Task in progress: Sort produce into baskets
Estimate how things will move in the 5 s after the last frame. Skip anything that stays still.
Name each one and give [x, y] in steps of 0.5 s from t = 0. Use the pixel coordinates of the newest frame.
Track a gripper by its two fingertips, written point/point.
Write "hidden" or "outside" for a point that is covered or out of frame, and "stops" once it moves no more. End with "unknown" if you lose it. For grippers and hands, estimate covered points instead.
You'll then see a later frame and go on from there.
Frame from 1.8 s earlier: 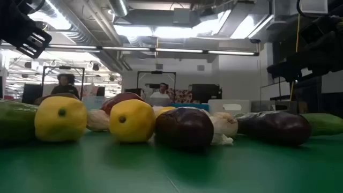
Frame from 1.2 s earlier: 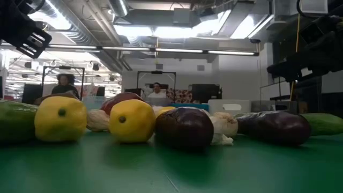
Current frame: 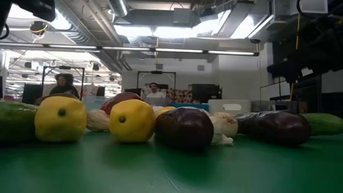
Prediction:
robot's left gripper: outside outside outside outside outside outside [93, 38]/[79, 25] [76, 70]/[55, 66] [82, 74]/[48, 67] [73, 100]/[33, 101] [68, 122]/[23, 126]
robot's right gripper: [290, 49]/[272, 65] [282, 27]/[268, 49] [281, 27]/[267, 50] [280, 28]/[267, 51] [280, 24]/[267, 47] outside/[272, 5] outside/[273, 17] outside/[273, 26] [292, 2]/[273, 29] [292, 5]/[274, 32] [292, 7]/[274, 34]

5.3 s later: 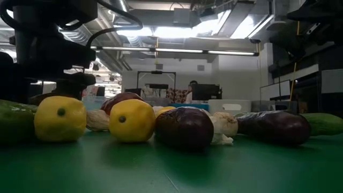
reddish-brown sweet potato: [54, 107] [67, 91] [85, 65] [80, 66] [73, 82] [69, 93] [69, 93] [69, 94] [69, 96] [70, 100] hidden
robot's left gripper: [62, 127]/[24, 132] [64, 113]/[41, 115] [83, 70]/[92, 70] [71, 76]/[86, 78] [65, 89]/[80, 94] [73, 95]/[87, 100] [67, 97]/[80, 102] [60, 97]/[73, 103] [61, 97]/[74, 103] [61, 99]/[79, 105] [86, 77]/[100, 71]
robot's right gripper: [292, 7]/[274, 34] [290, 16]/[274, 40] [289, 16]/[274, 40] [289, 16]/[274, 40] [290, 16]/[274, 40] [294, 14]/[276, 39] [294, 15]/[276, 41] [295, 20]/[277, 44] stops

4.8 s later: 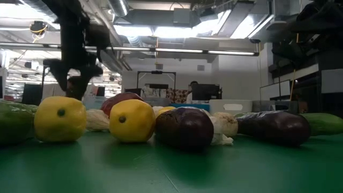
red-orange mango: [124, 109] [124, 109] [124, 109] [124, 109] [125, 109] [125, 109] [125, 109] [121, 100] [118, 95] [107, 107] [106, 107]
robot's left gripper: [66, 90]/[82, 94] [93, 61]/[108, 48] [136, 36]/[134, 12] [135, 86]/[128, 80] [130, 97]/[121, 96] [129, 111]/[119, 110] [126, 111]/[120, 108] [127, 90]/[125, 86] [119, 75]/[123, 72] [116, 69]/[117, 61] [125, 54]/[122, 27]

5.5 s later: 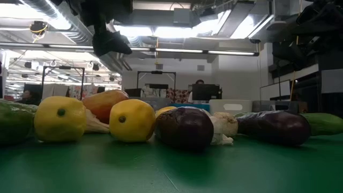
red-orange mango: [106, 107] [106, 107] [106, 107] [106, 107] [105, 107] [104, 107] [102, 103] [98, 97] [92, 82] [84, 71] [74, 83]
robot's left gripper: [130, 51]/[129, 23] [145, 20]/outside [128, 32]/[124, 12] [119, 84]/[114, 81] [116, 96]/[112, 90] [110, 115]/[107, 109] [109, 112]/[106, 106] [110, 93]/[110, 84] [99, 70]/[109, 65] [81, 66]/[97, 68] [68, 78]/[87, 81]
robot's right gripper: [295, 24]/[278, 48] [295, 24]/[278, 48] [293, 25]/[277, 48] [294, 30]/[278, 52] [296, 34]/[280, 56] stops

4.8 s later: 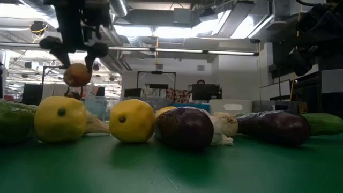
red-orange mango: [77, 75] [73, 88] [70, 98] hidden hidden hidden hidden hidden hidden hidden hidden
robot's left gripper: [71, 71]/[89, 74] [64, 86]/[84, 88] [61, 95]/[80, 97] [59, 97]/[84, 100] [89, 70]/[109, 65] [96, 73]/[111, 55] [86, 98]/[105, 84] [106, 87]/[124, 59] [108, 89]/[124, 62] [119, 76]/[130, 47] [119, 75]/[130, 48]
robot's right gripper: [296, 35]/[280, 57] [296, 35]/[280, 57] [296, 35]/[280, 57] [296, 35]/[280, 57] [296, 35]/[280, 57] [297, 37]/[281, 59] [297, 38]/[281, 60] [285, 59]/[276, 75] [264, 79]/[259, 87] [272, 99]/[269, 102] [275, 103]/[272, 110]

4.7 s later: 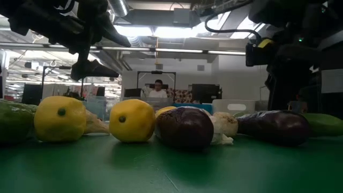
green cucumber: [292, 124] [292, 123] [288, 122] [264, 97] [239, 66] [215, 27] [206, 11] [206, 11] [205, 12] [199, 11] [160, 31]
robot's left gripper: [119, 75]/[130, 47] [119, 75]/[130, 48] [119, 75]/[130, 48] [131, 52]/[137, 21] [140, 19]/outside [170, 1]/outside [189, 3]/outside [195, 0]/outside outside outside [157, 24]/[165, 20]
robot's right gripper: [275, 107]/[272, 112] [285, 113]/[280, 117] [290, 133]/[286, 131] [276, 120]/[274, 120] [215, 33]/[216, 44] outside/[197, 10] outside/[196, 9] outside/[196, 8] outside/[196, 8] [201, 5]/[199, 22] [208, 23]/[205, 41]

